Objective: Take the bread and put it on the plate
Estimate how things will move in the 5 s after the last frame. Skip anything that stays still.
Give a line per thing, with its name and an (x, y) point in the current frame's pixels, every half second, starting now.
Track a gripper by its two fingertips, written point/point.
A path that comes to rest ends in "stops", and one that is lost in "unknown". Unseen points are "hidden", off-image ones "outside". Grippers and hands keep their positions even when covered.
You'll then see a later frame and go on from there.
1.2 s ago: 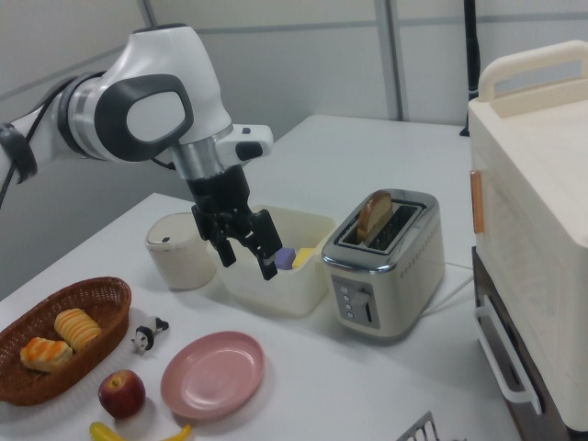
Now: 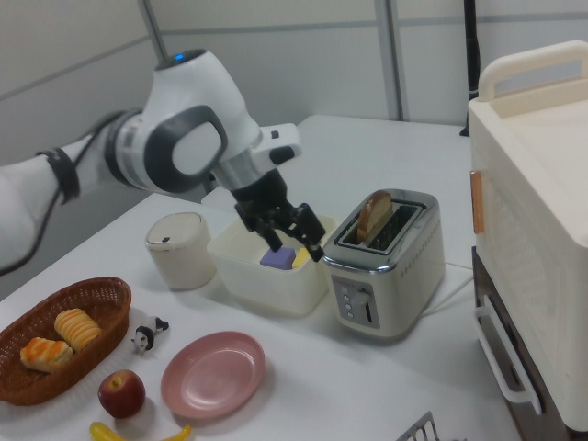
slice of bread: (375, 230) (375, 230) (375, 226) (376, 218) (376, 210) (370, 184) (351, 158) (284, 221) (217, 285) (179, 332) (190, 352)
gripper: (319, 257)/(281, 249) (361, 242)/(324, 235) (382, 229)/(346, 224) (377, 227)/(361, 224) (373, 210)/(369, 209) (369, 161)/(364, 160) (348, 147)/(343, 145) (287, 230)/(281, 228) (214, 280)/(207, 278) (192, 309)/(177, 306) (247, 315)/(201, 311)

